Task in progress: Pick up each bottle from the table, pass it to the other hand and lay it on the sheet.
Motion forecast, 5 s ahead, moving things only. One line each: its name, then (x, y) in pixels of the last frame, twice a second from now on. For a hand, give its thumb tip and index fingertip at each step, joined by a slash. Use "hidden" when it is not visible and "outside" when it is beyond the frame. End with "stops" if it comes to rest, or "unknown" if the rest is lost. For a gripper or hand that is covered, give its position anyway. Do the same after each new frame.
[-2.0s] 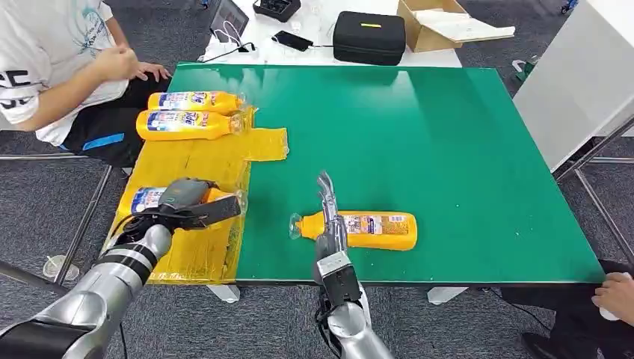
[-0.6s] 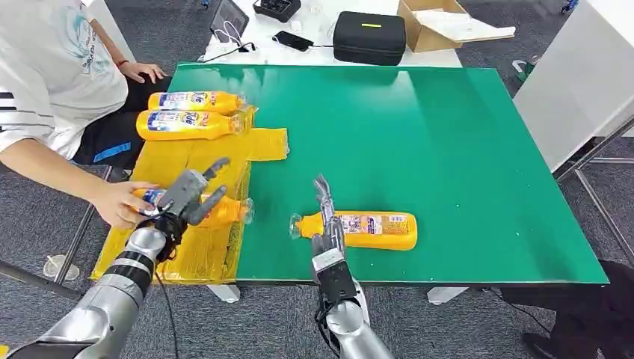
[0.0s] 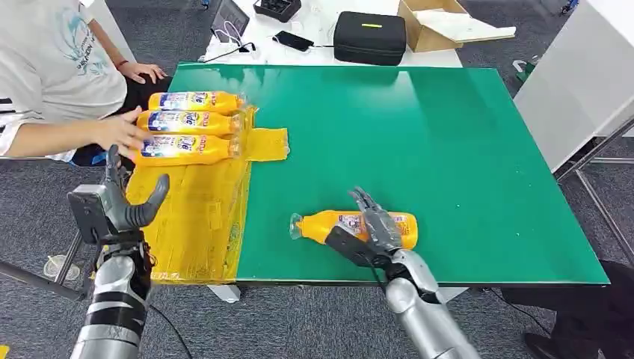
orange detergent bottle: (356, 229) (356, 228) (350, 225) (341, 222) (335, 222) (374, 185) (381, 168) (347, 182) (316, 195) (294, 205) (281, 212)
left robot hand: (165, 177)/(115, 147) (180, 198)/(126, 160) (189, 193)/(136, 155) (196, 192)/(145, 153) (200, 192)/(151, 154) (215, 199)/(176, 159) (236, 212)/(211, 166) (256, 226)/(245, 171) (273, 237)/(263, 185) (276, 231)/(258, 186) (275, 225)/(269, 175)
right robot hand: (342, 231)/(352, 191) (376, 245)/(388, 196) (374, 245)/(385, 199) (370, 246)/(379, 206) (366, 250)/(374, 209) (388, 227)/(419, 191) (388, 218)/(430, 185) (361, 230)/(397, 195) (335, 241)/(365, 201) (318, 249)/(344, 206) (305, 256)/(330, 213)
human hand (person in white shirt) on the left: (142, 109)/(153, 136) (71, 2)/(55, 1) (90, 6)/(76, 1) (136, 80)/(131, 89) (146, 109)/(145, 121) (143, 112)/(143, 125) stops

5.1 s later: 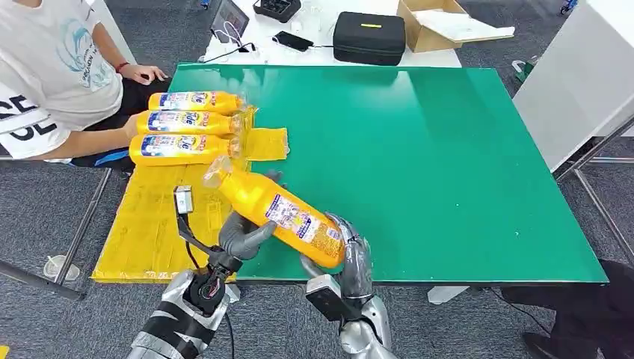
orange detergent bottle: (278, 213) (273, 214) (271, 213) (265, 214) (249, 209) (202, 190) (170, 175) (138, 160) (166, 185) (195, 232) (195, 231)
left robot hand: (274, 224)/(272, 173) (279, 222)/(272, 172) (283, 219)/(274, 177) (274, 219)/(272, 178) (255, 207)/(248, 175) (215, 182)/(194, 164) (190, 168)/(150, 153) (165, 153)/(106, 142) (195, 200)/(189, 154) (220, 250)/(238, 215) (220, 250)/(239, 215)
right robot hand: (303, 257)/(328, 214) (297, 259)/(321, 217) (294, 258)/(318, 216) (289, 258)/(314, 216) (287, 266)/(316, 214) (315, 250)/(329, 207) (332, 244)/(346, 194) (348, 238)/(364, 181) (361, 232)/(374, 172) stops
human hand (person in white shirt) on the left: (141, 115)/(142, 128) (140, 114)/(140, 128) (140, 116)/(140, 130) (146, 109)/(145, 124) (147, 109)/(146, 124) (145, 121)/(149, 132) outside outside (143, 123)/(147, 134) (158, 57)/(167, 51) (212, 44)/(224, 35)
human hand (person in black trousers): outside outside outside outside outside outside outside outside outside (632, 315)/(626, 324) (622, 304)/(614, 314)

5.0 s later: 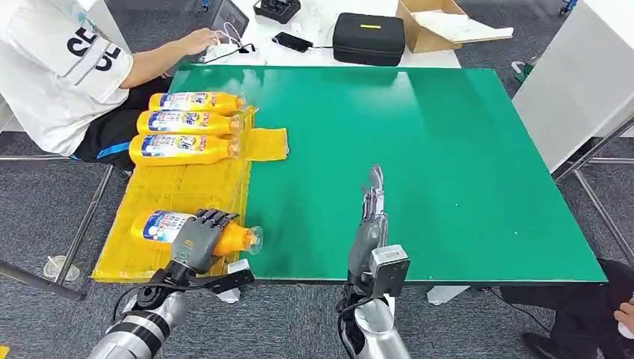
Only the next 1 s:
left robot hand: (220, 250)/(239, 215) (222, 243)/(239, 204) (224, 238)/(239, 195)
human hand (person in black trousers): (622, 304)/(614, 314) (627, 314)/(619, 323) (630, 321)/(622, 330)

